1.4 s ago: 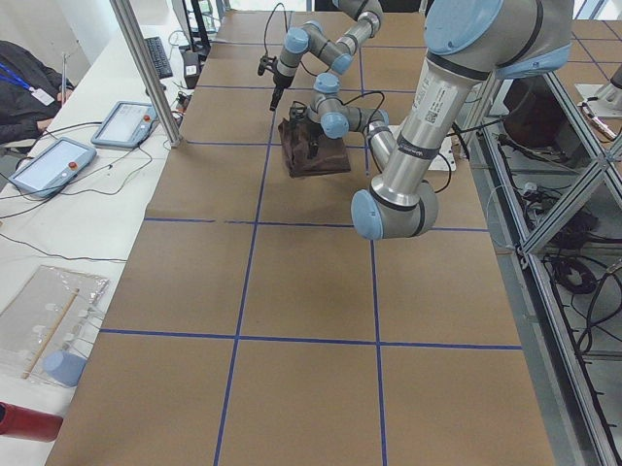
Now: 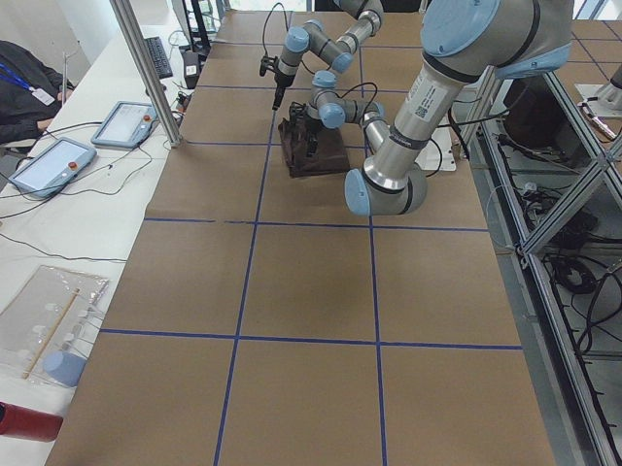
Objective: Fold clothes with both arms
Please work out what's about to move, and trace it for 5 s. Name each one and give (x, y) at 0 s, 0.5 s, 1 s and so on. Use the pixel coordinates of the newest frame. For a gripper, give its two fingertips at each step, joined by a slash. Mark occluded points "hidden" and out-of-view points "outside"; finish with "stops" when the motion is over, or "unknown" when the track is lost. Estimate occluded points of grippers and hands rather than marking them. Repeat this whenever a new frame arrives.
robot's left gripper: (308, 157)/(307, 142) (291, 165)/(290, 151) (273, 167)/(273, 152) (279, 159)/(281, 142) (295, 162)/(299, 143) (291, 191)/(301, 171) (275, 239)/(293, 219) (282, 325)/(296, 292) (293, 374)/(307, 337) (293, 375)/(303, 336) (290, 340)/(298, 305)
robot's right gripper: (275, 108)/(278, 94) (275, 108)/(278, 94) (276, 109)/(279, 95) (282, 107)/(284, 95) (289, 79)/(288, 69) (297, 44)/(294, 33) (311, 19)/(307, 9) (324, 10)/(323, 1) (328, 6)/outside stops

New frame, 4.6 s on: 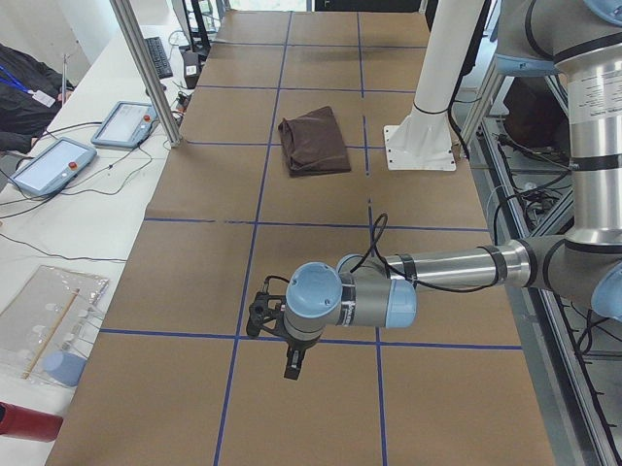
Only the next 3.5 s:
robot's left gripper: (291, 366)/(300, 328) (291, 337)/(299, 302) (294, 337)/(302, 302) (298, 342)/(305, 307) stops

